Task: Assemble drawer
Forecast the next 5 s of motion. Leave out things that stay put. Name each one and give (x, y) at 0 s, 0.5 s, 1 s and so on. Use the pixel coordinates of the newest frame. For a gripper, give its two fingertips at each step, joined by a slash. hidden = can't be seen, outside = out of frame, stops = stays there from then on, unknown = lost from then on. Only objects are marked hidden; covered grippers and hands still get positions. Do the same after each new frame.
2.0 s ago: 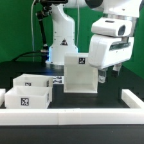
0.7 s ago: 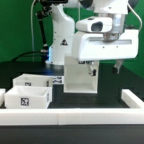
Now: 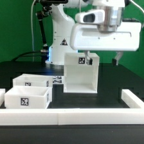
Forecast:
white drawer housing: (81, 73) (81, 73) (81, 73) (81, 73) (81, 73) (81, 73) (81, 73) (83, 75) (86, 78) (89, 81) (91, 84)
gripper: (93, 66)/(114, 66) (92, 51)/(112, 52) (90, 50)/(110, 51) (87, 55)/(106, 56) (88, 58)/(107, 58) (94, 58)/(101, 58) (97, 58)/(98, 58) (97, 59)/(98, 59) (102, 63)/(103, 63) (102, 64)/(103, 63) (108, 66)/(109, 66)

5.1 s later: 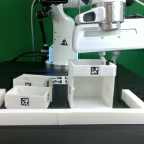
white drawer housing: (92, 84) (96, 87) (94, 87) (91, 86) (96, 85) (102, 85) (109, 85) (114, 87) (117, 88) (119, 89) (119, 89)
gripper: (109, 66)/(110, 66) (114, 68)/(115, 68) (115, 69)/(116, 69) (114, 70)/(115, 70) (116, 70)/(117, 70) (118, 70)/(120, 70) (121, 70)/(122, 70) (125, 74)/(126, 74) (129, 76)/(130, 76) (125, 73)/(136, 75) (120, 59)/(140, 58)

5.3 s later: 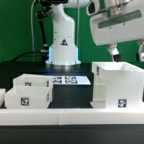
gripper: (120, 61)/(141, 60) (108, 61)/(136, 59) (93, 58)/(121, 54) (59, 63)/(86, 60) (56, 70)/(83, 67) (37, 81)/(62, 80) (38, 82)/(63, 81) (33, 95)/(56, 95) (33, 100)/(56, 100) (42, 100)/(52, 100) (46, 100)/(48, 100)

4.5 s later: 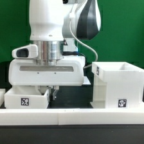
white drawer with knob: (27, 99) (27, 98) (32, 94) (38, 94) (43, 95) (50, 96) (57, 97) (68, 98) (72, 99) (71, 99) (71, 101)
gripper: (42, 100)/(52, 100) (46, 100)/(48, 100) (49, 95)/(50, 95) (49, 94)/(51, 93) (52, 93)/(53, 93) (49, 94)/(50, 93) (51, 94)/(51, 94) (60, 96)/(60, 95) (59, 96)/(59, 96) (59, 97)/(59, 97) (61, 98)/(61, 98)

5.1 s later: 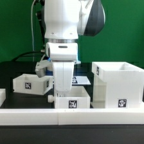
white drawer with knob: (72, 101) (79, 101) (81, 102) (85, 102) (85, 102) (85, 103) (85, 103) (86, 103) (89, 103) (91, 103) (92, 103)
gripper: (60, 98)/(60, 98) (67, 99)/(67, 99) (69, 100)/(69, 99) (73, 101)/(73, 100) (74, 101)/(74, 100) (73, 101)/(73, 100) (73, 100)/(73, 100) (74, 100)/(74, 100) (73, 100)/(73, 100) (78, 100)/(78, 100) (78, 100)/(78, 100)

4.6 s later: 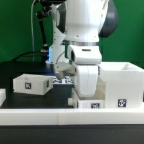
white drawer with knob: (92, 103) (92, 103) (91, 103) (91, 103) (91, 103) (91, 103) (91, 103) (91, 103) (91, 103) (102, 102) (106, 102)
gripper: (79, 100)/(78, 100) (77, 101)/(76, 99) (79, 100)/(76, 92) (77, 86)/(74, 79) (68, 85)/(65, 77) (62, 94)/(59, 85) (59, 104)/(57, 93) (67, 106)/(65, 95) (72, 108)/(70, 96) (85, 108)/(81, 97) (84, 111)/(80, 99)

